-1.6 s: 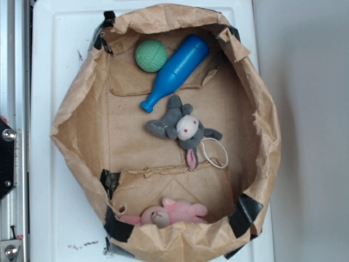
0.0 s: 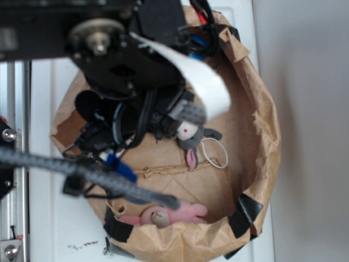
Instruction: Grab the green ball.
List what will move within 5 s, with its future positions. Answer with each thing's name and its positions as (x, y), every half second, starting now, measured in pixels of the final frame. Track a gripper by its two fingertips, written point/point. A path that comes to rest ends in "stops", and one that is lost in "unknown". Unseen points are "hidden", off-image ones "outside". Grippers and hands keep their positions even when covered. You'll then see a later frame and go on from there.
blue plastic bottle: (177, 70) (177, 70) (177, 70) (177, 70) (177, 70) (178, 70) (182, 72) (188, 73) (188, 71) stops
robot gripper: (117, 139)/(155, 106) (128, 108)/(162, 76) (140, 76)/(168, 46) (140, 76)/(168, 45) (139, 74)/(166, 44) (138, 70)/(164, 42) (147, 69)/(171, 42) (153, 66)/(174, 42) (146, 64)/(168, 40) (122, 76)/(128, 47) (110, 86)/(106, 53)

